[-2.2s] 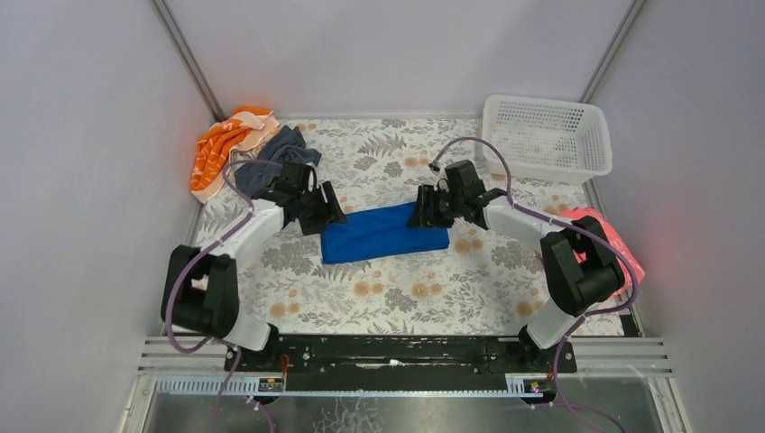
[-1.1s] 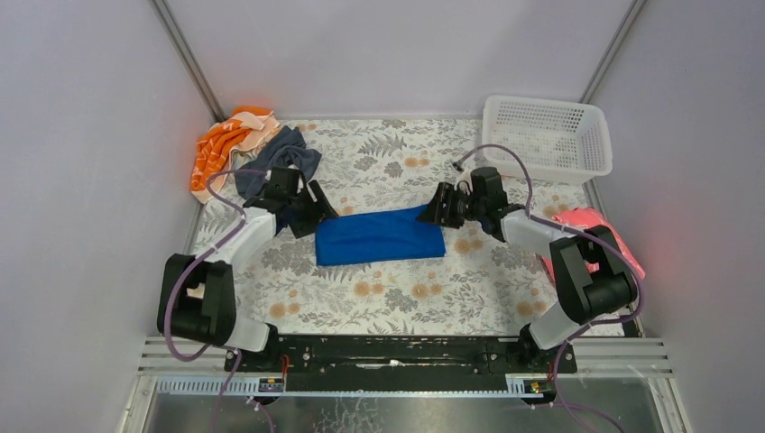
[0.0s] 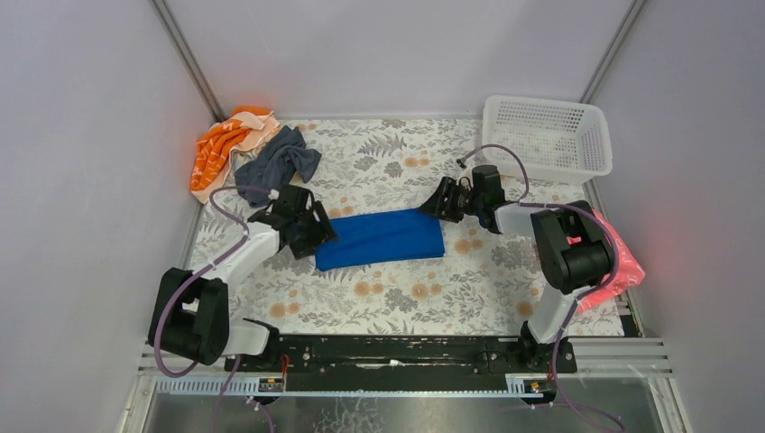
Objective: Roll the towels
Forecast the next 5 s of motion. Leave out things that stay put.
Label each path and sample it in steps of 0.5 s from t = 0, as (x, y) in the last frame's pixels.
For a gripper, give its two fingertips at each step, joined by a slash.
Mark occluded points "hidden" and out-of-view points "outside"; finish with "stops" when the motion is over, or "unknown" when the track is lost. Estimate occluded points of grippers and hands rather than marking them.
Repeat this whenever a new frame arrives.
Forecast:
robot's left gripper: (317, 251)/(338, 239) (337, 225)/(353, 217) stops
robot's right gripper: (418, 210)/(428, 215) (404, 243)/(415, 243) (395, 255)/(406, 250) (400, 252)/(407, 243) (400, 258)/(404, 248) (402, 261)/(405, 250) (403, 259)/(405, 251) (401, 252)/(403, 247) (404, 258)/(404, 258) (404, 264)/(404, 264) (400, 258)/(404, 246)

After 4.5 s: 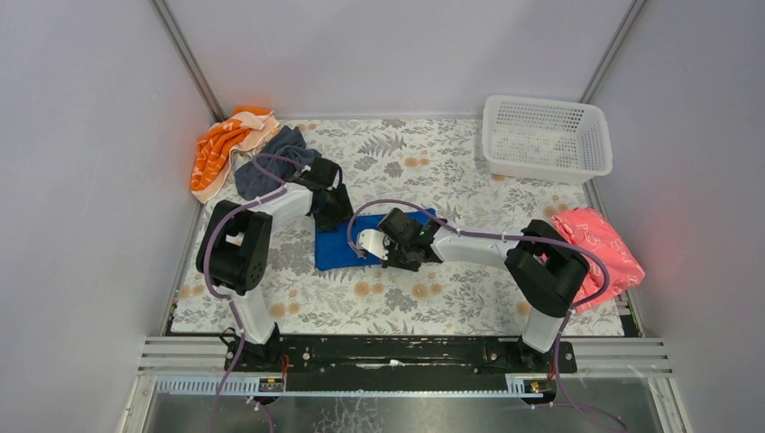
robot's left gripper: (337, 229)/(352, 223) (331, 224)/(350, 217) (324, 240)/(342, 234) (334, 207)/(355, 204) (336, 187)/(353, 184) (341, 209)/(354, 206) (376, 187)/(397, 190) (362, 162)/(389, 162) (366, 243)/(383, 242) (363, 254)/(379, 254) (347, 234)/(373, 231)
robot's right gripper: (404, 265)/(404, 264) (400, 253)/(405, 242) (421, 254)/(433, 243) (392, 294)/(406, 280) (412, 245)/(424, 238) (421, 269)/(429, 264) (391, 295)/(403, 283) (408, 236)/(425, 228) (385, 186)/(397, 184) (395, 178)/(406, 180) (397, 190)/(411, 188)

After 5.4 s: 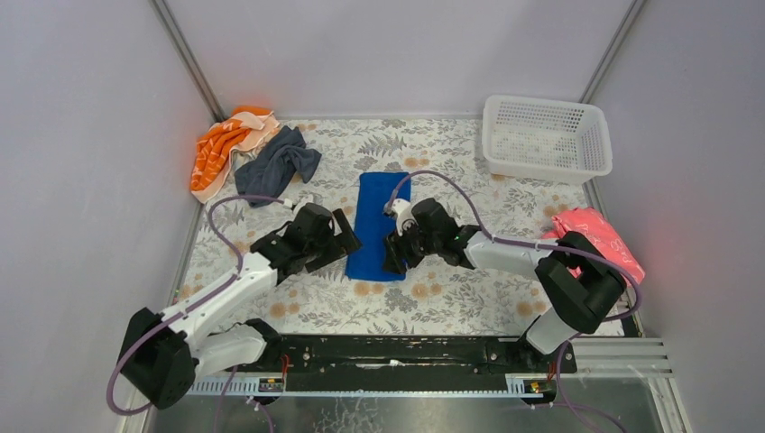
robot's left gripper: (331, 258)/(361, 243) (316, 275)/(340, 254) (320, 277)/(338, 261) (325, 273)/(337, 262) (325, 272)/(334, 263) (326, 272)/(334, 264) (326, 272)/(334, 264) (326, 272)/(334, 264) (320, 270)/(335, 255) (319, 273)/(336, 257) (313, 271)/(332, 252)
robot's right gripper: (382, 268)/(394, 258) (358, 277)/(369, 265) (364, 274)/(372, 260) (368, 286)/(375, 272) (372, 289)/(378, 275) (372, 287)/(377, 272) (369, 288)/(373, 274) (370, 282)/(371, 278) (368, 279)/(368, 279) (371, 272)/(371, 272) (374, 273)/(374, 273)

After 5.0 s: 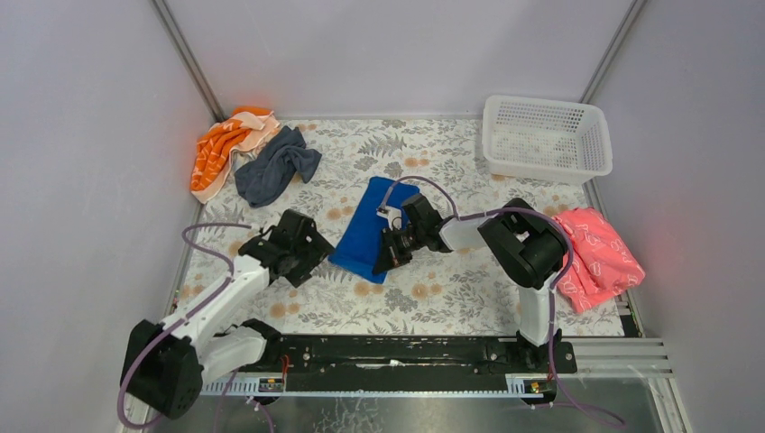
robot's left gripper: (312, 273)/(332, 252) (318, 292)/(339, 274) (329, 282)/(345, 265) (330, 275)/(345, 258) (329, 272)/(342, 257) (334, 269)/(343, 258) (335, 268)/(345, 257) stops

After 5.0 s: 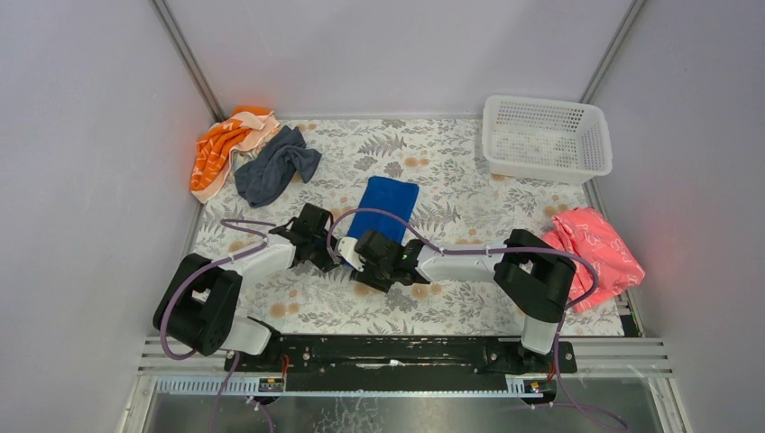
robot's left gripper: (339, 263)/(345, 256) (339, 263)/(345, 255) (326, 267)/(334, 258) (311, 271)/(329, 251) (323, 270)/(342, 249) (335, 262)/(342, 256) (339, 259)/(343, 256) (339, 259)/(343, 256) (338, 259)/(344, 254) (330, 259)/(339, 252) (319, 257)/(336, 241)
robot's right gripper: (375, 284)/(381, 269) (375, 276)/(378, 269) (365, 279)/(365, 279) (370, 274)/(370, 274) (371, 274)/(371, 274) (371, 274)/(371, 274) (371, 261)/(376, 257) (364, 274)/(370, 264) (368, 280)/(376, 268) (368, 272)/(369, 271) (368, 278)/(369, 278)

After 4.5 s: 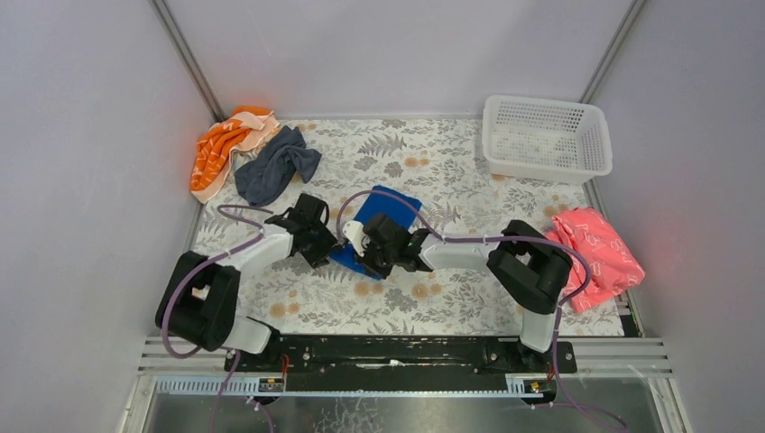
blue towel: (377, 232) (375, 235) (374, 238) (375, 237) (376, 236) (377, 234) (375, 236) (370, 247) stops
robot's right gripper: (368, 273)/(368, 272) (368, 277)/(369, 277) (371, 275)/(371, 275) (373, 271)/(381, 267) (361, 275)/(371, 258) (367, 283)/(374, 268) (372, 273)/(372, 272) (365, 282)/(365, 282) (369, 276)/(369, 276) (370, 274)/(371, 274) (374, 266)/(382, 260)

